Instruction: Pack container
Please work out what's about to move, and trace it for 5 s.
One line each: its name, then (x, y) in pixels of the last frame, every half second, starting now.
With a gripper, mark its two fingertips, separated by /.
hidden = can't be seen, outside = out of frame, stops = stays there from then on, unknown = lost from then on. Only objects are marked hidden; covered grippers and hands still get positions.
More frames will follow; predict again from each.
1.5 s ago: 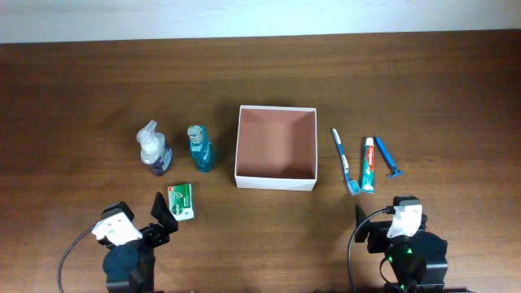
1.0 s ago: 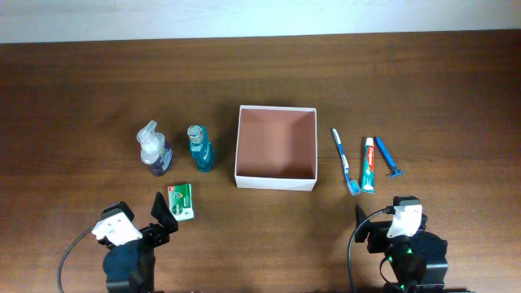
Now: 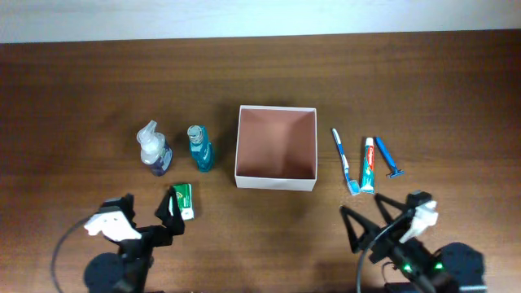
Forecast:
clear pump soap bottle: (155, 149) (155, 149) (155, 149) (149, 130) (143, 111) (163, 104) (222, 117) (281, 129) (292, 132) stops
robot's left gripper: (132, 195)/(170, 188) (103, 138)/(152, 127) (115, 126)/(160, 126) (138, 146)/(167, 145) (145, 149)/(161, 149) (166, 90)/(186, 94) (277, 100)/(291, 109) (286, 115)/(310, 131) (196, 89)/(233, 99) (164, 130)/(197, 132) (186, 138)/(216, 142)
robot's right gripper: (345, 207)/(374, 196) (366, 155)/(408, 161) (355, 172)/(393, 179) stops

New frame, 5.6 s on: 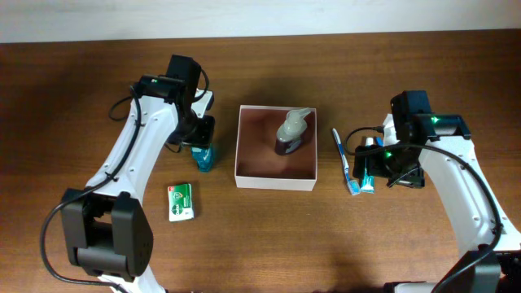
teal mouthwash bottle: (200, 149) (203, 131) (260, 119) (265, 124) (265, 125) (265, 125) (265, 125) hidden hidden hidden (265, 125)
green soap box: (181, 202) (181, 202) hidden hidden hidden hidden (204, 189) (257, 154) (269, 155) (267, 161) (267, 162)
robot's left gripper: (192, 142)/(210, 144) (194, 123)/(210, 126) (256, 110)/(270, 116) (244, 117)/(279, 134) (162, 158)/(209, 173) (163, 208)/(199, 204) (176, 213)/(194, 211) (233, 147)/(249, 160) (262, 145)/(272, 161) (247, 137)/(270, 171) (71, 163)/(131, 160)
robot's right gripper: (355, 174)/(394, 181) (355, 176)/(394, 183) (355, 176)/(394, 183) (355, 176)/(394, 183) (355, 176)/(395, 183) (356, 176)/(395, 183) (355, 176)/(395, 183) (355, 176)/(395, 182) (355, 176)/(395, 183) (356, 176)/(395, 183) (353, 161)/(372, 165)

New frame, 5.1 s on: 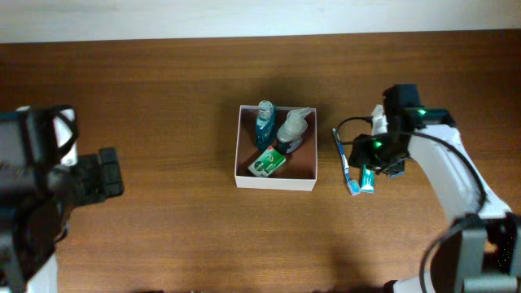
blue and white toothbrush: (345, 162) (345, 162) (357, 157) (301, 160) (275, 155) (272, 156) (275, 155) stops
toothpaste tube: (368, 165) (368, 165) (368, 165) (368, 165) (368, 165) (368, 165) (368, 165) (368, 168) (335, 150) hidden hidden
robot's right gripper: (349, 163)/(369, 167) (339, 165)/(349, 166) (356, 160)/(356, 160) (283, 155)/(283, 155) (281, 148)/(294, 127) (380, 124)/(411, 128) (361, 150)/(380, 154) (364, 163)/(369, 164) (286, 166)/(286, 166) (274, 159)/(281, 139) (379, 121)/(412, 124)

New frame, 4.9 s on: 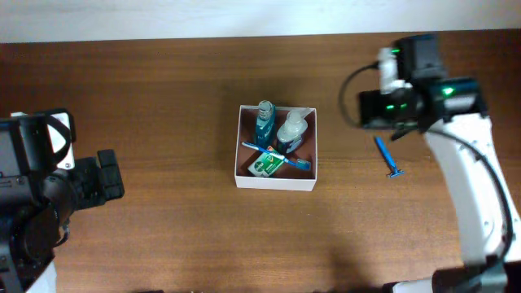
blue razor: (388, 158) (388, 158) (388, 159) (387, 161) hidden hidden (278, 172) stops
robot's right gripper: (361, 111)/(397, 108) (373, 149)/(397, 152) (378, 162)/(388, 163) (383, 174)/(383, 174) (297, 156)/(298, 155) (275, 171)/(292, 136) (291, 138)/(335, 113) (435, 161)/(501, 162) (372, 196)/(414, 196) (364, 201)/(403, 202) (364, 201)/(403, 202)

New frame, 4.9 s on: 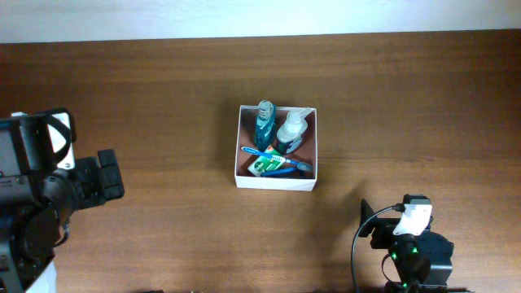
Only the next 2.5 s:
robot's left gripper: (48, 179)/(111, 166) (55, 208)/(115, 191) (131, 207)/(174, 204) (142, 212)/(182, 210) stops

